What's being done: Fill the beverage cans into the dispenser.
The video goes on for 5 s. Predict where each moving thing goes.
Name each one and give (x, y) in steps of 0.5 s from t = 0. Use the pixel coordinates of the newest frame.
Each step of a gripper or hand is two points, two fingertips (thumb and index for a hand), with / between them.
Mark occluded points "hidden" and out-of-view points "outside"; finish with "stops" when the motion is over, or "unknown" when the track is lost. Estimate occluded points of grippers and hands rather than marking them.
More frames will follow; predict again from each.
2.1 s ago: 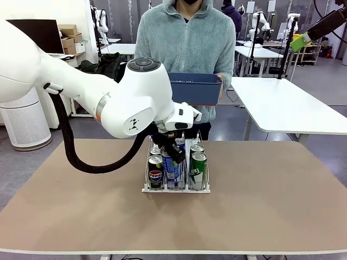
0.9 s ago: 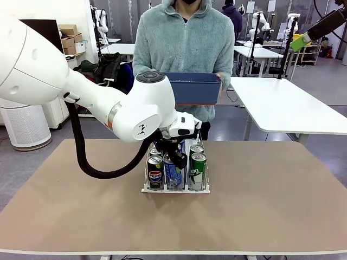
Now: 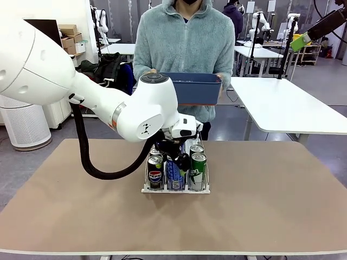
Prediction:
hand on the left: (156, 72)/(157, 90) outside outside outside outside (155, 73)/(154, 93) (155, 73)/(154, 93) (155, 71)/(154, 92) (155, 66)/(155, 82) (155, 60)/(157, 70) (164, 67)/(171, 71)
robot's left gripper: (183, 173)/(167, 159) (187, 160)/(170, 145) (187, 159)/(170, 144) (187, 159)/(170, 144) (181, 152)/(165, 136) (151, 115)/(134, 100) (123, 86)/(108, 72) (131, 97)/(116, 82) (128, 82)/(113, 68) (113, 55)/(96, 43) (112, 52)/(95, 41)

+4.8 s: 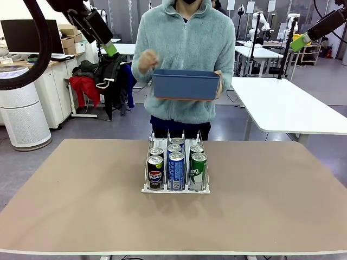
black Pepsi can: hidden hidden hidden (179, 65) (181, 69) (166, 48) (131, 54) (114, 70) (121, 70) stops
blue plastic bin: (186, 84) (186, 85) (185, 85) (188, 86) (188, 89) (189, 90) (188, 89) (190, 91) (190, 92) (187, 94) (185, 95)
hand on the left: (156, 56)/(158, 63) (168, 73)/(178, 75) (169, 75)/(179, 75) (175, 61)/(183, 65) (176, 64)/(186, 70) (159, 47)/(169, 49) (134, 51)/(130, 59) (124, 64)/(112, 80) (130, 64)/(120, 81) (130, 64)/(120, 82) (129, 65)/(118, 84)
hand on the right: (214, 72)/(218, 92) (215, 71)/(218, 91) (214, 71)/(218, 92) (216, 71)/(220, 93) (216, 75)/(220, 96) (218, 75)/(222, 96) (216, 75)/(221, 95) (218, 76)/(223, 96) (218, 77)/(222, 97) (216, 79)/(220, 99) (215, 80)/(219, 101)
robot's left gripper: (112, 53)/(95, 41) (113, 49)/(95, 37) (114, 43)/(96, 31) (114, 43)/(96, 30) (114, 43)/(96, 30) (114, 43)/(96, 30) (114, 43)/(96, 30) (114, 43)/(96, 30) (114, 43)/(96, 30) (114, 43)/(96, 30) (115, 50)/(97, 37)

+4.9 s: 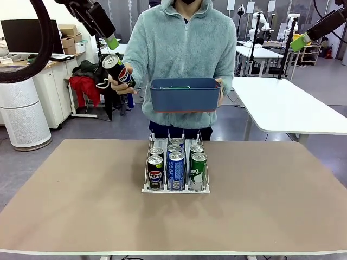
hand on the left: (128, 65)/(118, 83) (129, 67)/(118, 85) (129, 68)/(118, 87) (128, 66)/(116, 86) (126, 66)/(114, 84) (126, 66)/(114, 84) (126, 66)/(113, 83) (126, 66)/(113, 83) (125, 66)/(113, 84) (125, 66)/(113, 84) (127, 63)/(102, 83)
robot's left gripper: (114, 46)/(97, 34) (117, 61)/(101, 50) (119, 66)/(104, 53) (120, 69)/(104, 56) (120, 70)/(104, 58) (122, 74)/(105, 63) (123, 75)/(107, 64) (122, 74)/(110, 67) stops

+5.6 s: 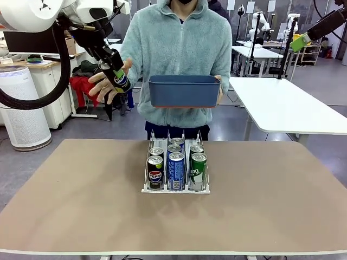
black Pepsi can: (114, 75) (114, 75) (114, 75) (128, 96) (138, 112) (139, 113) (147, 122) (156, 146) (153, 169) (152, 173) (147, 172)
green soda can: hidden hidden (173, 88) (177, 88) (181, 88) stops
hand on the left: (130, 58)/(89, 81) (136, 71)/(124, 92) (147, 75)/(147, 98) (153, 76)/(153, 98) (158, 77)/(158, 99) (158, 77)/(158, 99) outside outside (158, 77)/(158, 99) stops
robot's left gripper: (120, 75)/(109, 68) (120, 75)/(109, 68) (120, 75)/(109, 68) (133, 90)/(120, 83) (146, 113)/(133, 107) (146, 113)/(132, 106) (152, 117)/(137, 110) (165, 146)/(151, 135) (159, 173)/(147, 162) (159, 173)/(147, 163) (154, 174)/(142, 163)

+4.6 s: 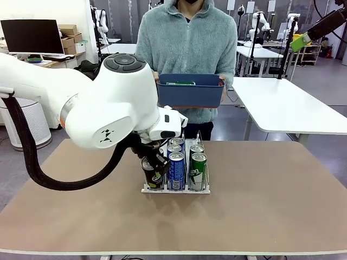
black Pepsi can: (152, 173) (145, 172) (149, 173) (151, 171) (155, 168) (156, 166) (157, 165) (157, 167) (156, 170) (156, 172) (156, 173)
black Pepsi can: (156, 172) (156, 172) (156, 172) (158, 170) (159, 165) hidden hidden hidden hidden (158, 164) (158, 164)
robot's left gripper: (159, 174)/(147, 163) (152, 174)/(140, 163) (155, 174)/(143, 165) (157, 171)/(145, 163) (161, 167)/(149, 160) (160, 170)/(149, 162) (162, 164)/(151, 157) (160, 164)/(149, 157) (162, 167)/(151, 161) (167, 169)/(150, 161) (167, 159)/(148, 151)

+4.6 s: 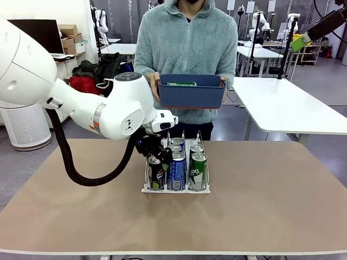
green soda can: (182, 88) (182, 89) (183, 89) (183, 89) (183, 89) (183, 87) (184, 87) (188, 84) (203, 40) (234, 51) (242, 62)
blue plastic bin: (191, 91) (192, 91) (192, 91) (192, 92) (192, 91) (192, 90) (194, 89) (194, 90) (188, 85) (170, 85) (161, 88)
hand on the left: (159, 79)/(159, 100) (159, 79)/(160, 100) (160, 79)/(160, 100) (160, 79)/(160, 100) (160, 79)/(160, 99) (162, 79)/(160, 98) (164, 78)/(162, 98) (165, 78)/(163, 99) (158, 74)/(155, 94) (142, 72)/(137, 92) (132, 75)/(128, 94)
hand on the right: (221, 78)/(223, 99) (221, 78)/(224, 99) (221, 78)/(224, 99) (221, 78)/(224, 99) (221, 78)/(225, 99) (220, 76)/(229, 98) (190, 77)/(190, 86) (191, 79)/(189, 87) (206, 41)/(198, 47) (225, 57)/(241, 61) (227, 66)/(243, 75)
robot's left gripper: (167, 167)/(149, 159) (167, 157)/(148, 149) (165, 151)/(145, 141) (165, 152)/(146, 142) (166, 150)/(147, 140) (151, 111)/(136, 103) (135, 55)/(118, 45) (135, 42)/(116, 30) stops

